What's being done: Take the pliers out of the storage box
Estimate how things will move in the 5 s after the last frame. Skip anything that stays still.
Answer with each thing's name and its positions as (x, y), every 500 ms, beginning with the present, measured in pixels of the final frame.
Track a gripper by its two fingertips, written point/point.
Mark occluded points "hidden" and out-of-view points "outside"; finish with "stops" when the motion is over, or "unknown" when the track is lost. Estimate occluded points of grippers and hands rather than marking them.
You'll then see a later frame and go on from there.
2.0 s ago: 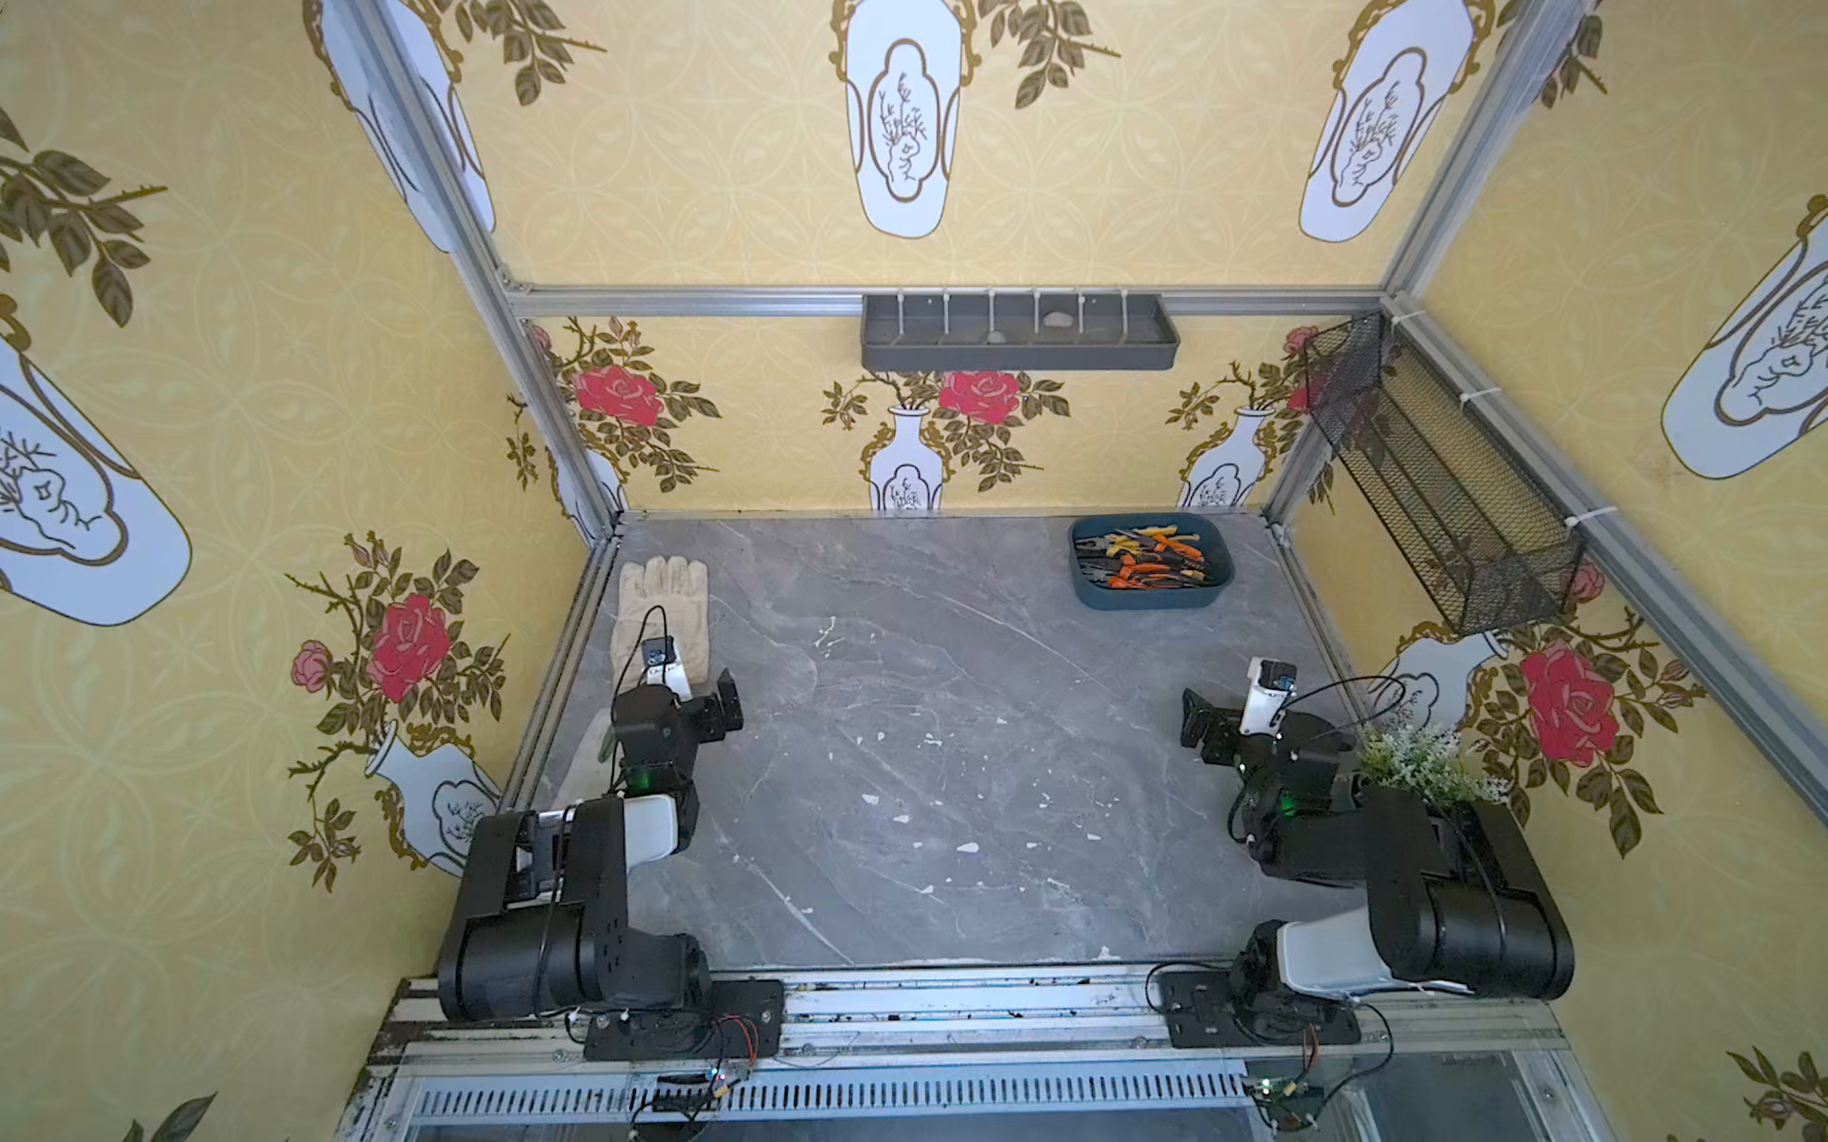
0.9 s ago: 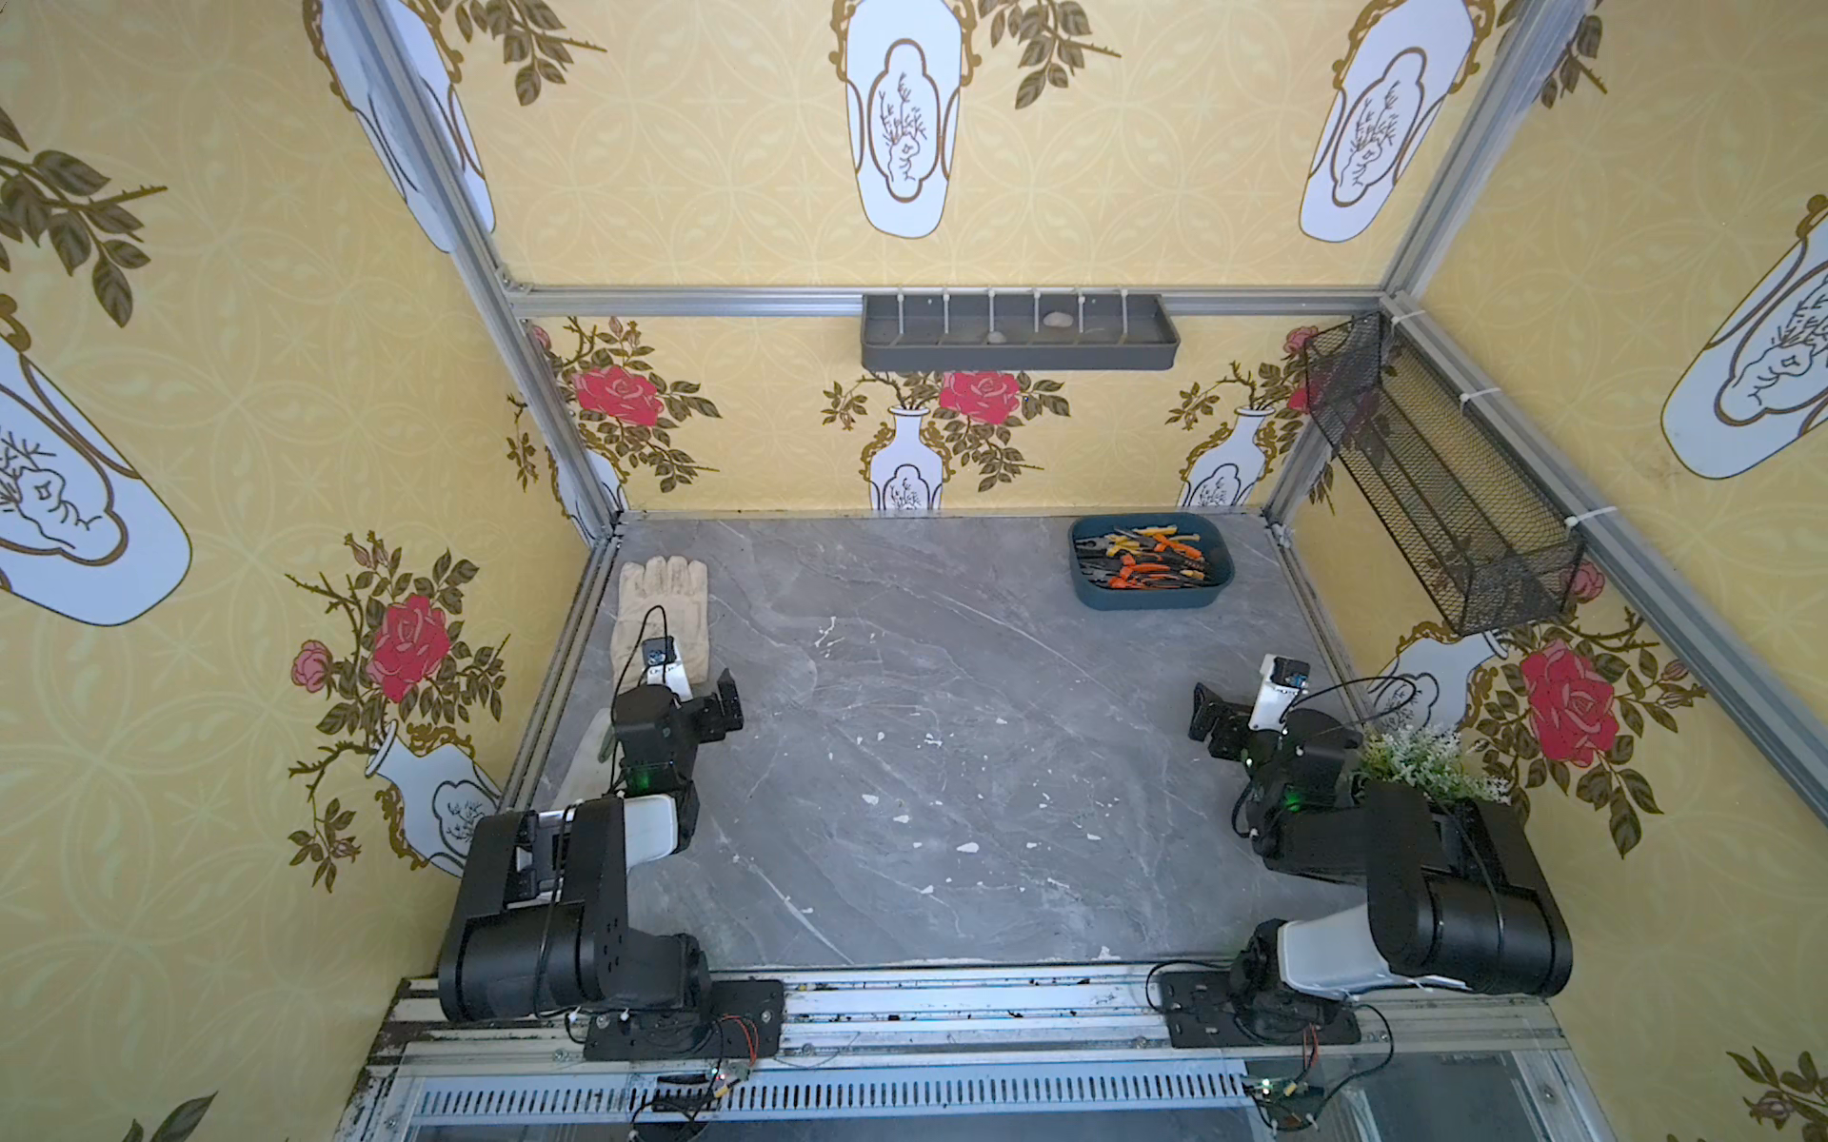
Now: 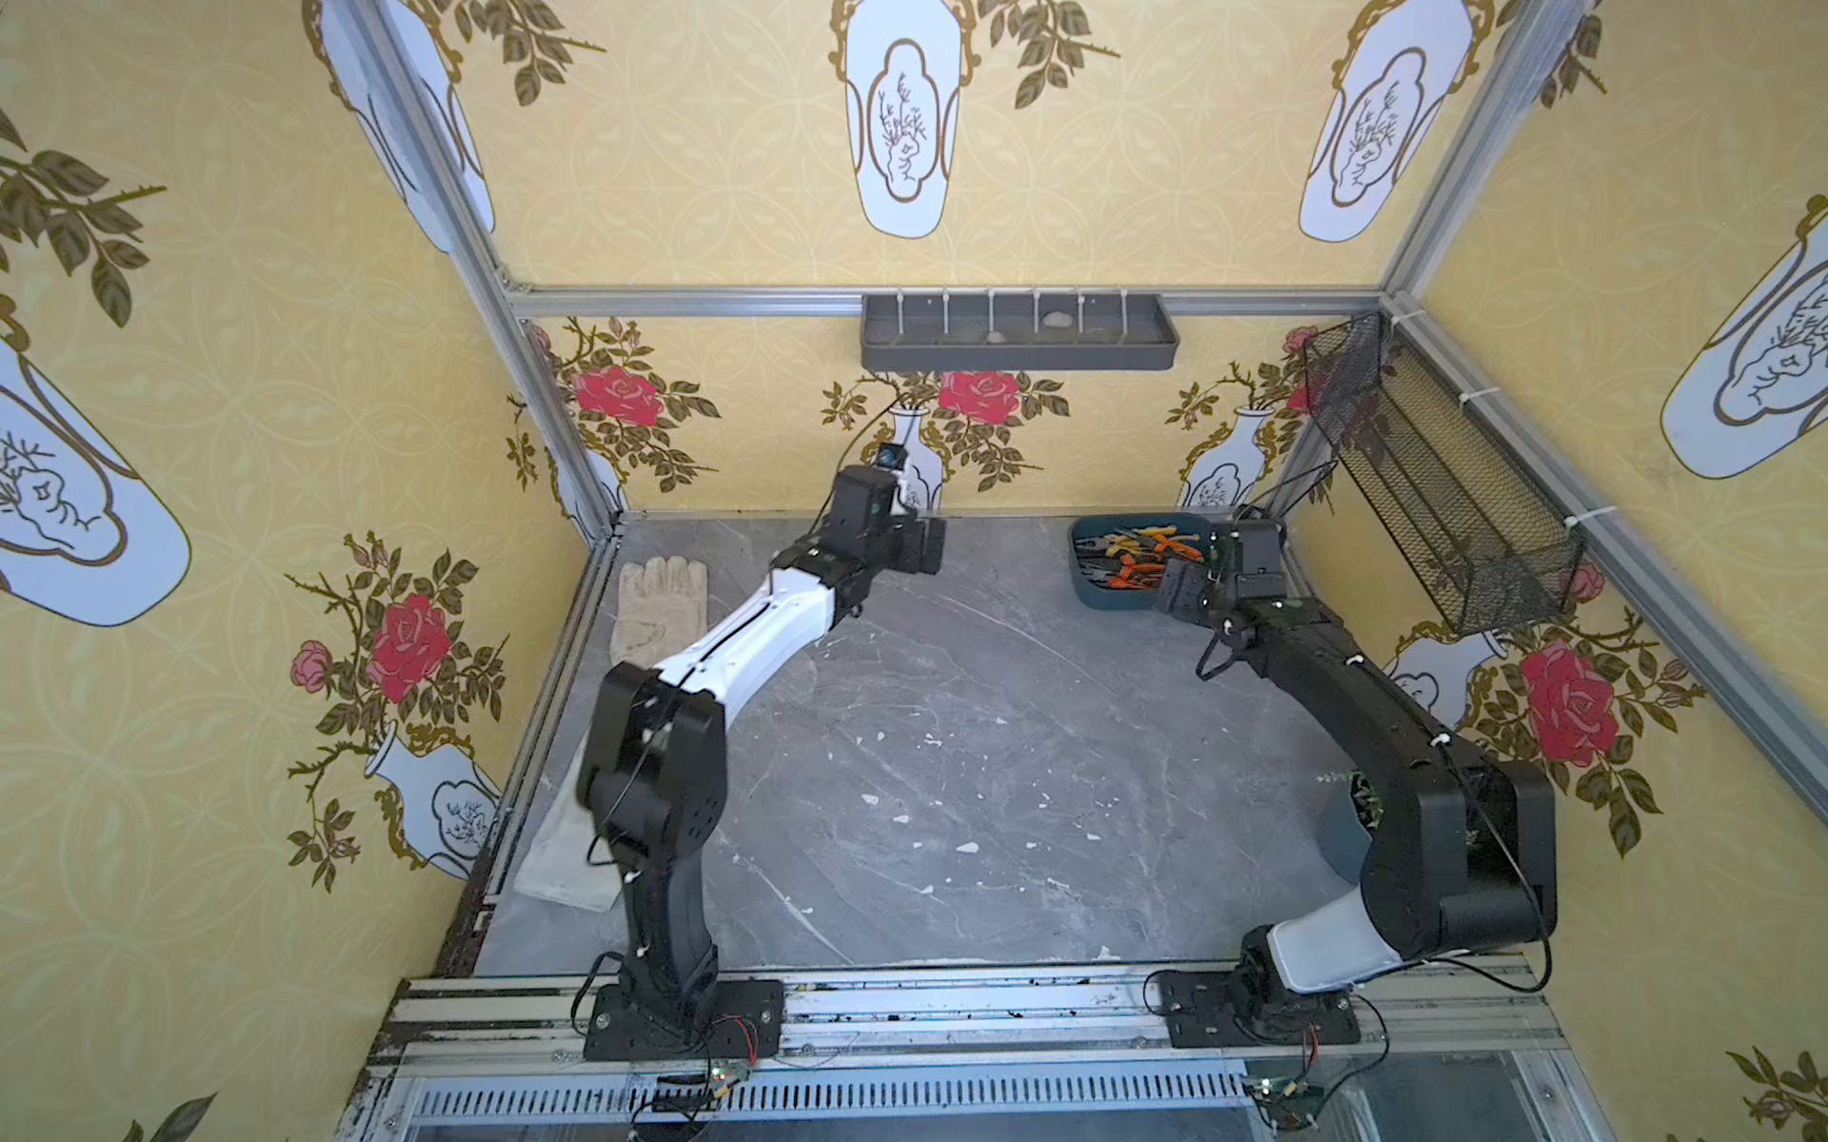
teal storage box: (1151, 560) (1151, 560) (1151, 560) (1149, 560) (1120, 560) (1033, 578) (924, 604) stops
black and orange pliers: (1148, 554) (1148, 554) (1148, 554) (1147, 554) (1117, 554) (1030, 572) (921, 598) stops
orange-handled pliers: (1142, 571) (1142, 571) (1142, 571) (1141, 571) (1114, 571) (1032, 589) (919, 615) stops
robot's left gripper: (871, 516)/(936, 529) (998, 531)/(1050, 527) (970, 518)/(1031, 518) (915, 540)/(977, 540) (870, 545)/(933, 540) (849, 553)/(914, 547) (788, 572)/(856, 559) (778, 612)/(845, 594) (791, 635)/(854, 612) stops
robot's right gripper: (1170, 582)/(1240, 601) (1178, 596)/(1247, 620) (1161, 591)/(1202, 622) (1152, 581)/(1171, 604) (1137, 588)/(1144, 597) (1064, 604)/(1073, 612) (913, 633)/(927, 648) (986, 537)/(1013, 557) (1009, 550)/(1038, 558) (982, 578)/(1009, 583) (983, 610)/(1015, 609)

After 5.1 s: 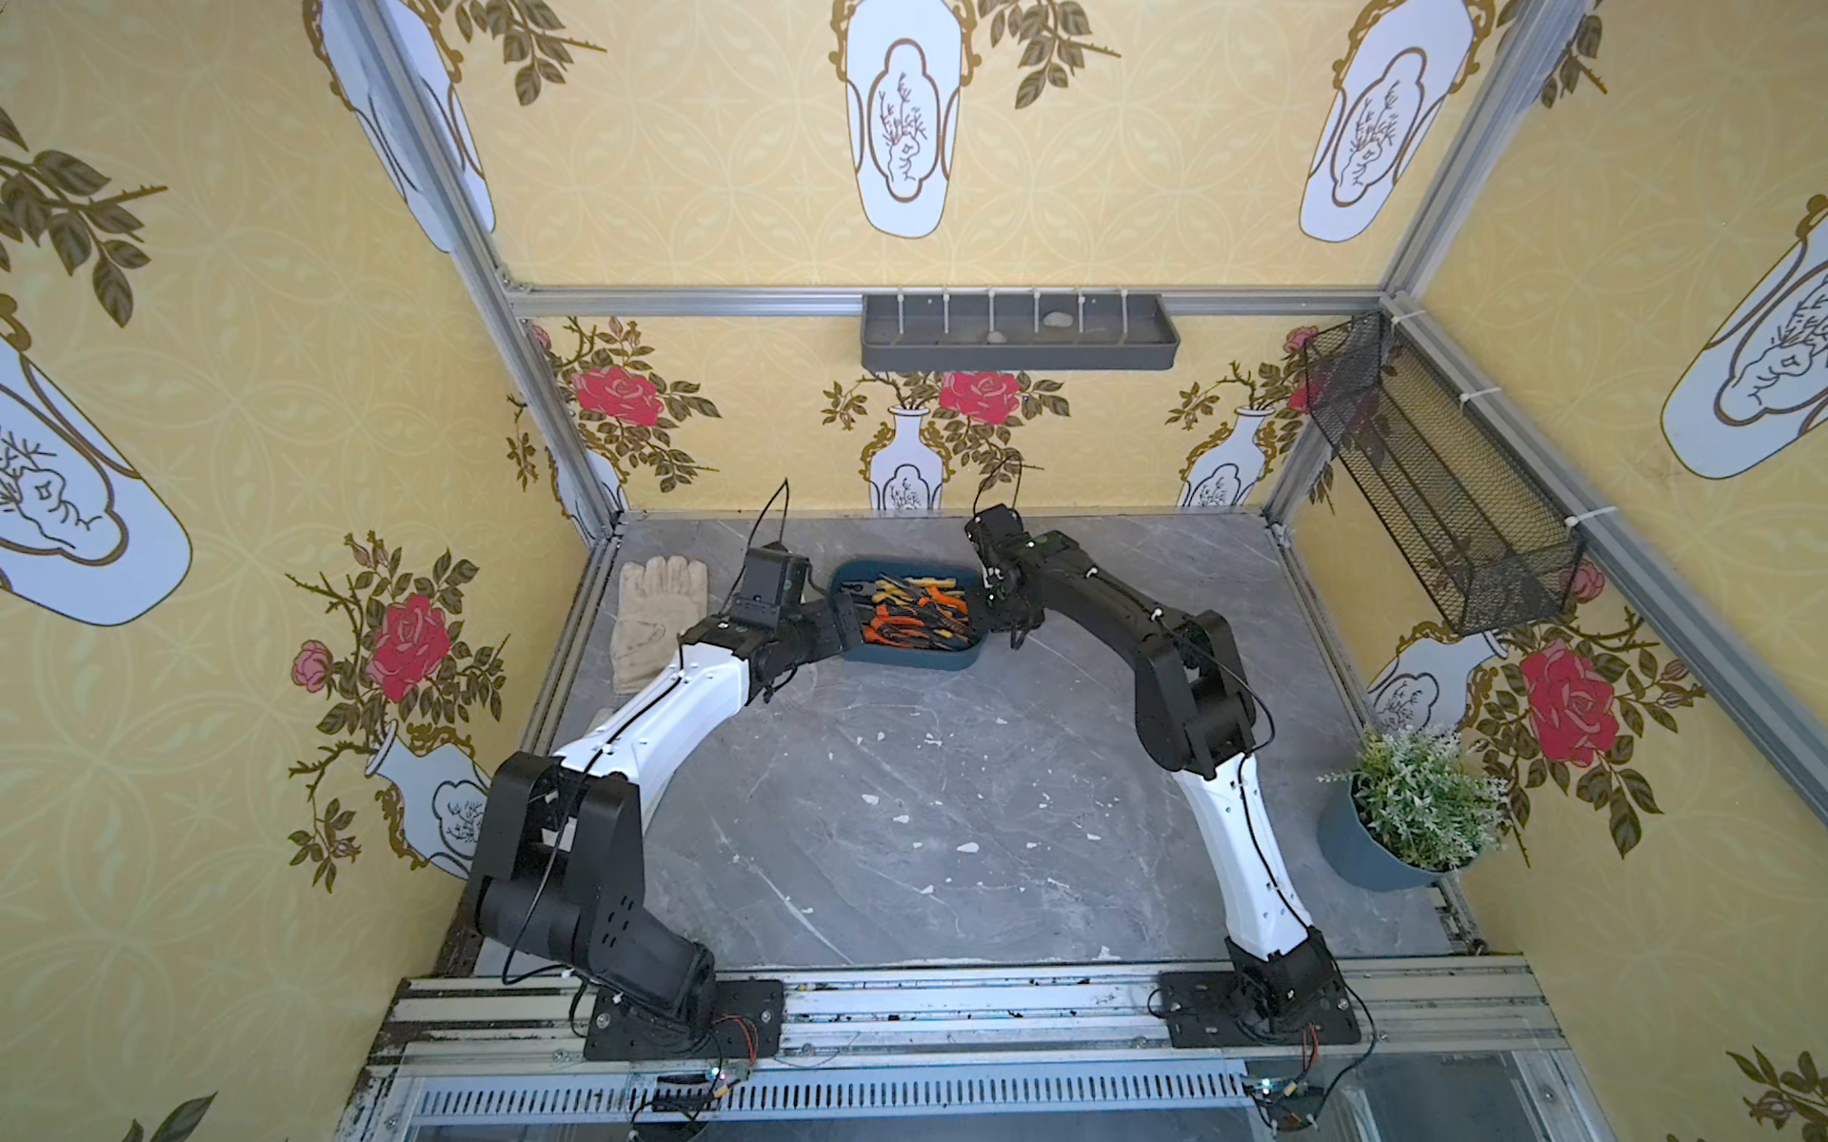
teal storage box: (908, 611) (857, 637) (837, 654) (840, 654) (836, 656) (825, 663) (818, 668) (819, 668) (820, 668) (806, 672) (789, 676)
black and orange pliers: (908, 605) (860, 634) (840, 650) (843, 651) (839, 654) (827, 661) (820, 665) (822, 665) (823, 665) (808, 670) (792, 675)
orange-handled pliers: (903, 622) (848, 645) (829, 664) (831, 665) (827, 668) (816, 675) (809, 679) (811, 679) (811, 679) (799, 684) (785, 689)
robot's left gripper: (795, 642)/(858, 619) (784, 651)/(848, 627) (778, 663)/(842, 639) (776, 670)/(840, 645) (776, 675)/(840, 651) (769, 674)/(834, 649) (752, 690)/(811, 657) (752, 672)/(771, 657) (760, 668)/(781, 651) (749, 658)/(771, 641) (742, 638)/(769, 620)
robot's right gripper: (974, 626)/(1007, 622) (892, 683)/(930, 676) (925, 652)/(965, 652) (902, 643)/(934, 640) (898, 668)/(918, 666) (867, 707)/(893, 711) (877, 659)/(906, 662) (877, 641)/(903, 641) (856, 668)/(879, 667) (819, 709)/(843, 707) (804, 723)/(828, 722)

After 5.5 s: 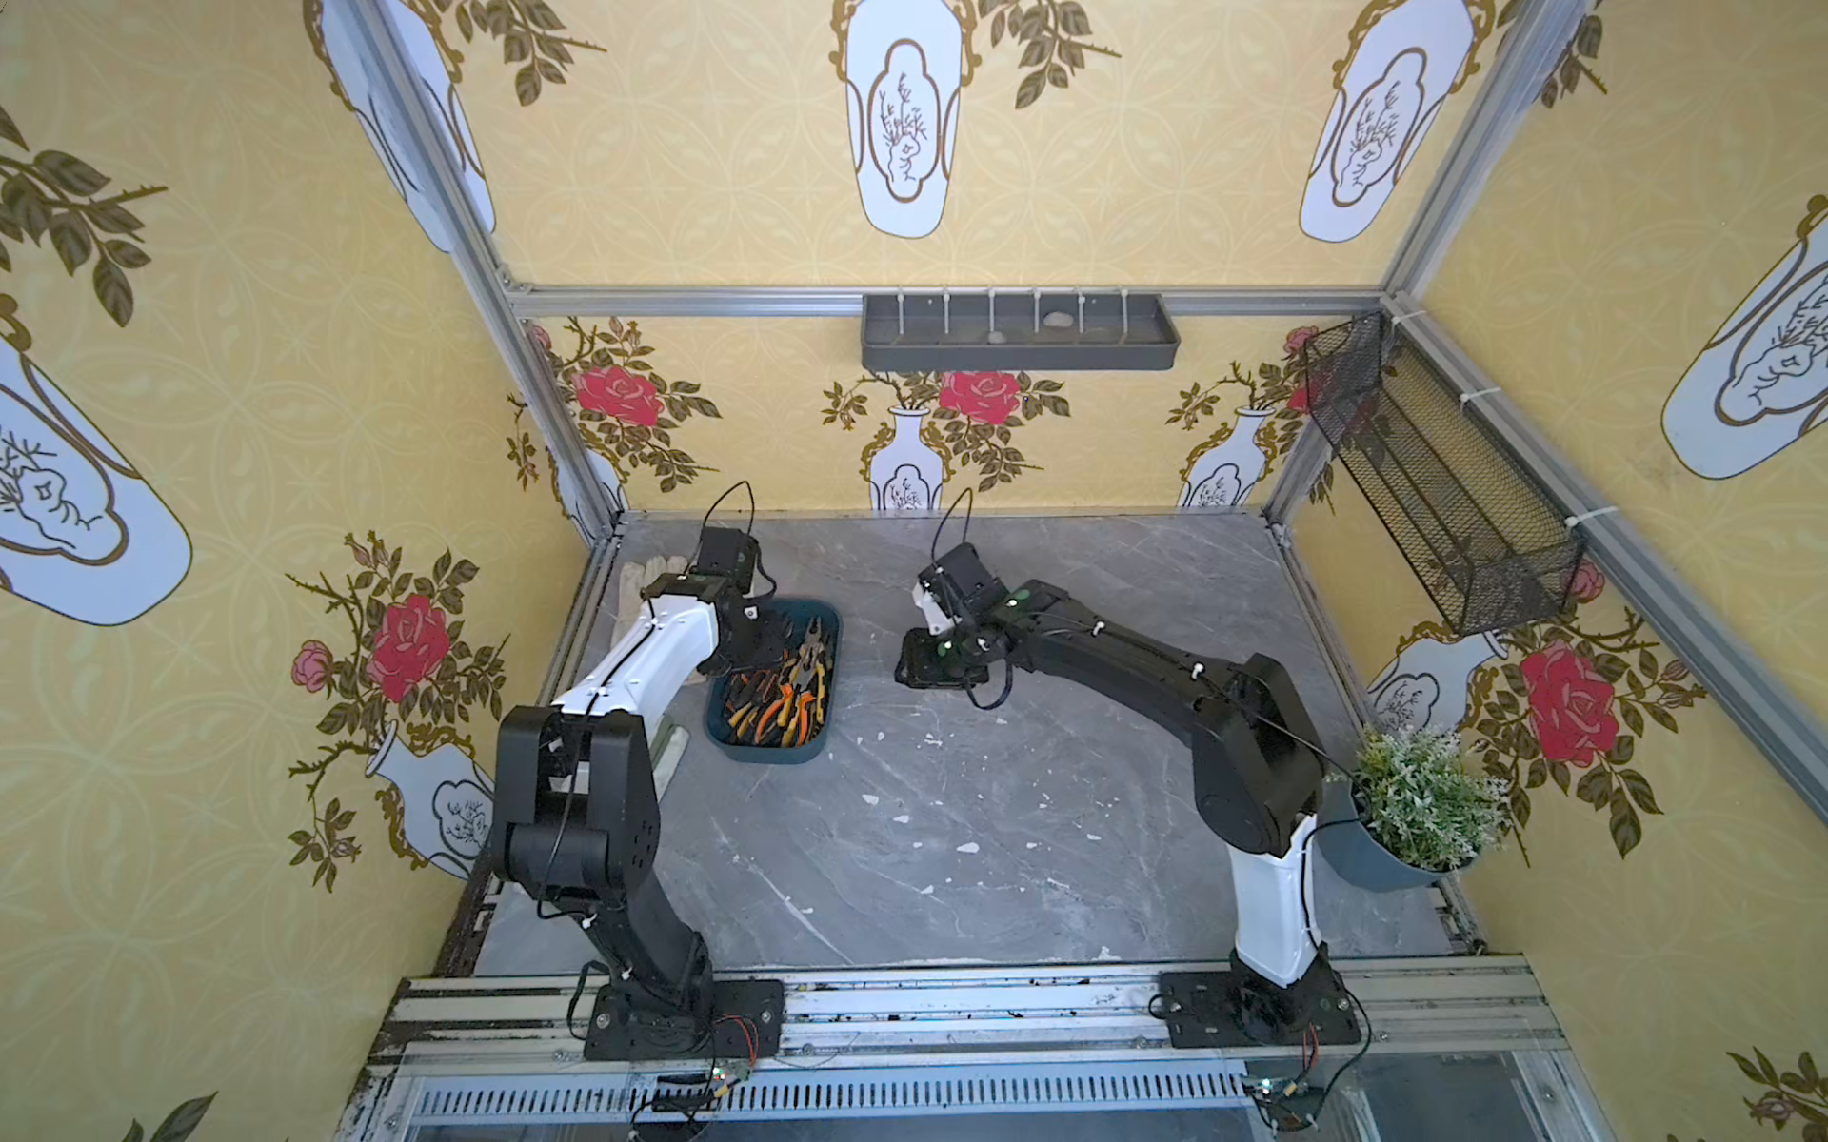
black and orange pliers: (777, 679) (777, 679) (777, 679) (777, 679) (777, 679) (777, 679) (777, 679) (777, 679) (772, 671) (827, 655) (881, 661)
robot's left gripper: (738, 661)/(773, 654) (766, 678)/(790, 674) (780, 676)/(783, 676) (792, 644)/(798, 643) (813, 675)/(836, 672) (757, 667)/(793, 664) (765, 692)/(792, 690) (776, 680)/(787, 679) (772, 673)/(781, 673) (789, 655)/(798, 656) (844, 691)/(853, 694)
robot's right gripper: (895, 678)/(922, 679) (958, 685)/(985, 687) (959, 690)/(985, 692) (959, 690)/(984, 693) (963, 697)/(989, 700) (964, 700)/(990, 703) (962, 704)/(988, 706) (962, 707)/(988, 709) (959, 707)/(985, 709) (922, 671)/(987, 665) (922, 631)/(978, 636)

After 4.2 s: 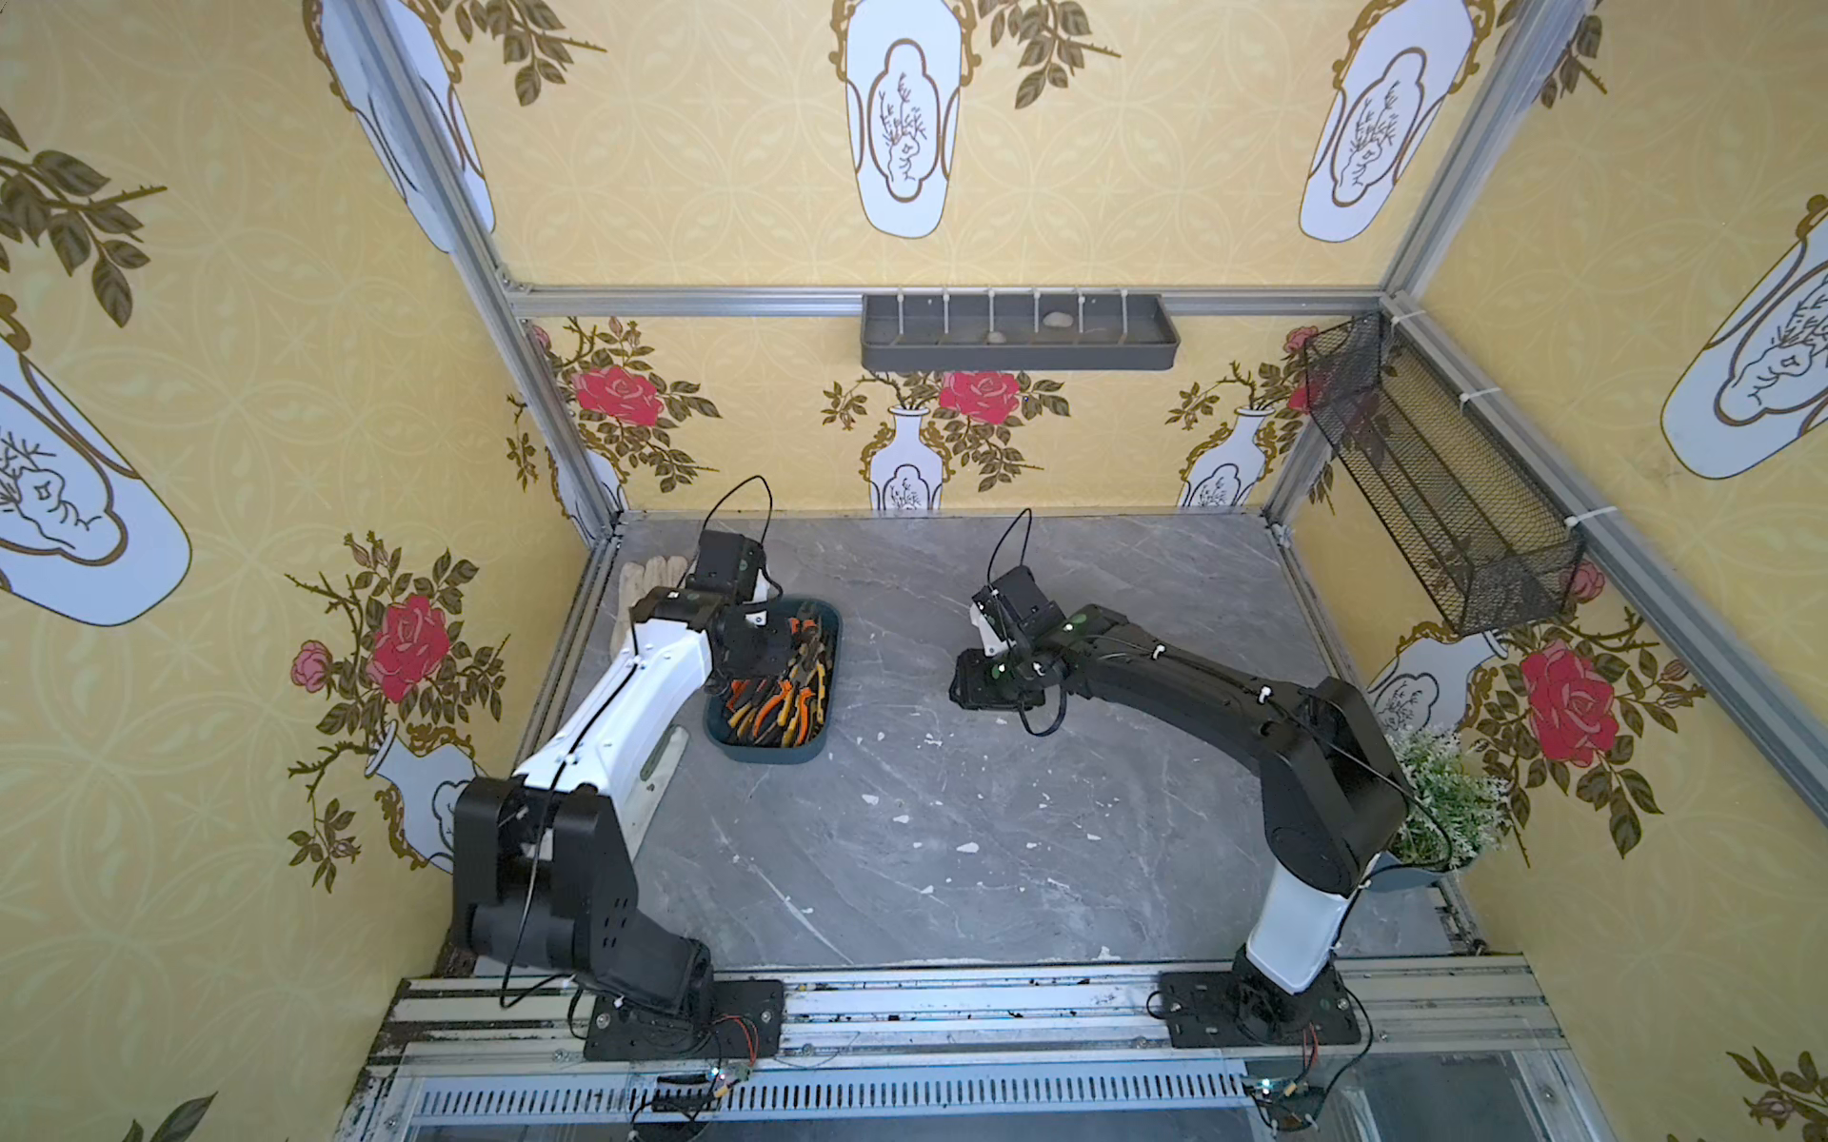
black and orange pliers: (768, 665) (865, 648) (892, 669) (909, 679) (925, 684) (940, 665) (970, 645) (1052, 644) (1083, 638) (1115, 632) (1134, 628)
robot's left gripper: (765, 659)/(773, 658) (822, 671)/(831, 674) (853, 689)/(862, 693) (856, 682)/(866, 686) (874, 682)/(883, 687) (873, 680)/(882, 685) (833, 636)/(915, 666) (791, 657)/(869, 666) stops
robot's right gripper: (951, 696)/(981, 697) (922, 659)/(989, 655) (908, 620)/(959, 632) (909, 609)/(953, 632) (912, 621)/(935, 637) (915, 627)/(921, 631) (981, 592)/(990, 596) (1057, 611)/(1066, 611) (1122, 604)/(1131, 605) stops

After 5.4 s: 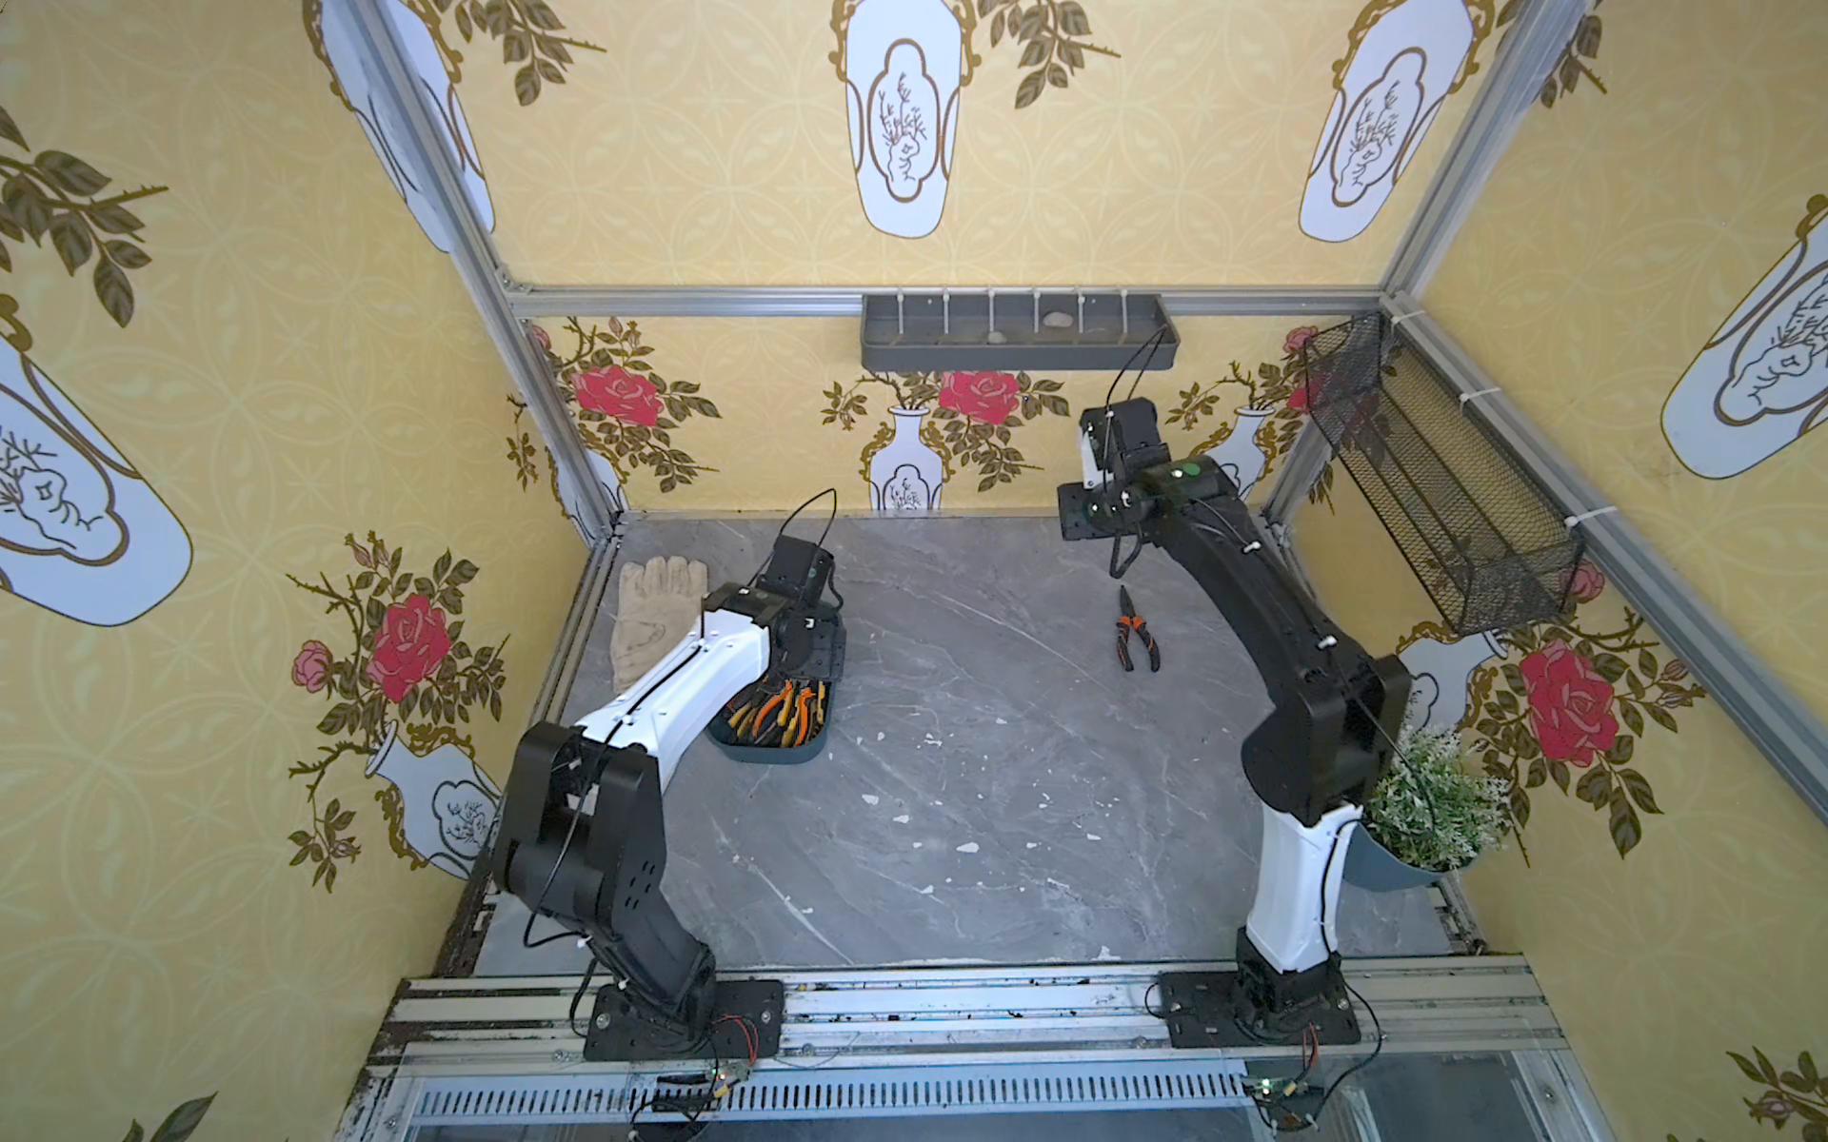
orange-handled pliers: (783, 694) (783, 694) (780, 691) (777, 688) (777, 688) (777, 688) (777, 688) (777, 686) (775, 679) (829, 660) (868, 644)
robot's left gripper: (768, 655)/(828, 659) (760, 704)/(786, 707) (770, 709)/(776, 709) (769, 675)/(776, 675) (763, 691)/(770, 692) (742, 691)/(777, 696) (757, 714)/(780, 716) (761, 716)/(767, 716) (755, 684)/(761, 685) (808, 674)/(814, 676) (813, 663)/(820, 666)
robot's right gripper: (1068, 521)/(1104, 517) (1045, 601)/(1081, 599) (1047, 610)/(1082, 609) (1030, 607)/(1064, 607) (1012, 624)/(1046, 623) (1013, 633)/(1046, 632) (1014, 637)/(1047, 635) (1016, 642)/(1049, 640) (1016, 644)/(1049, 642) (953, 613)/(989, 618) (872, 575)/(907, 593)

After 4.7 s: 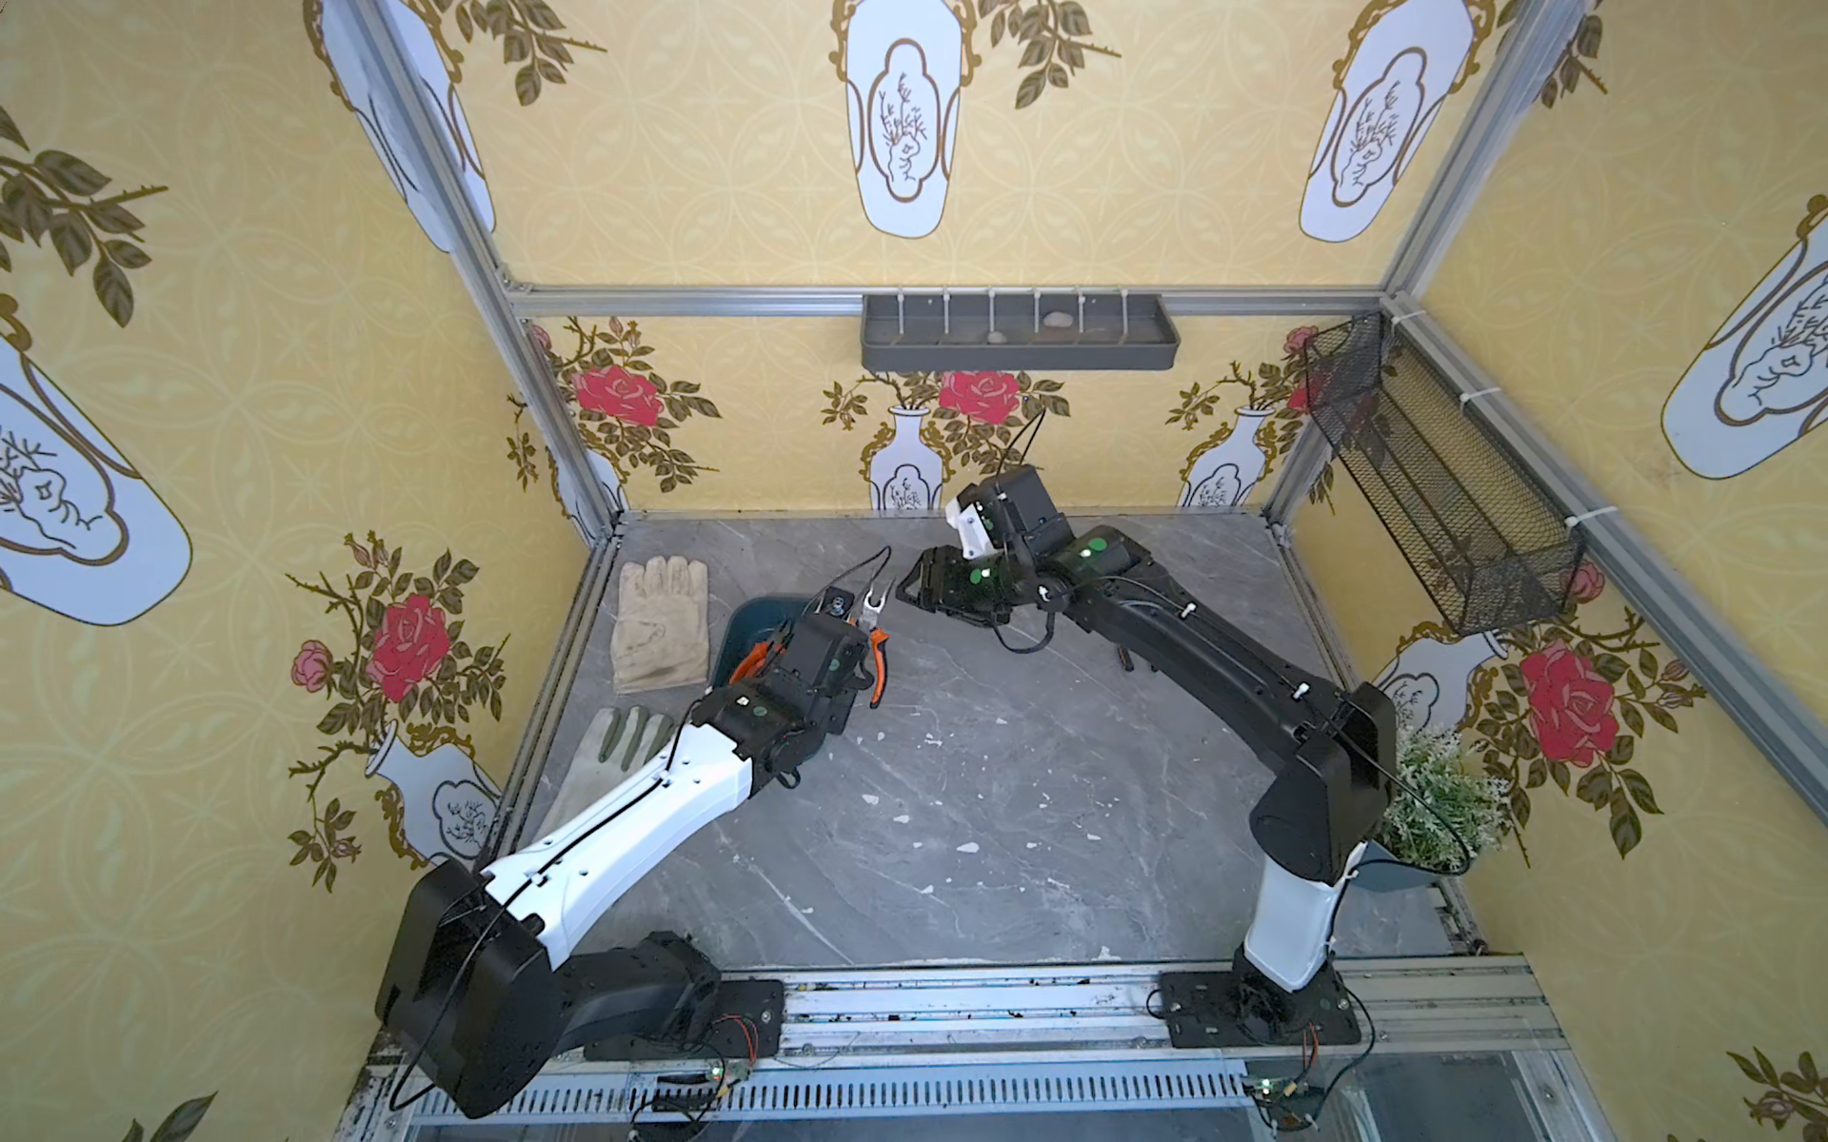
orange-handled pliers: (865, 648) (867, 642) (866, 637) (864, 634) (895, 628) (1042, 608) (1068, 622) (1094, 637) stops
robot's left gripper: (810, 668)/(817, 670) (813, 662)/(820, 665) (807, 653)/(813, 656) (804, 654)/(811, 656) (786, 633)/(860, 655) (805, 655)/(879, 673) stops
robot's right gripper: (901, 593)/(937, 604) (864, 572)/(897, 590) (858, 575)/(885, 590) (860, 590)/(871, 596) (904, 580)/(911, 584) (1053, 566)/(1061, 568) (1080, 590)/(1088, 591) stops

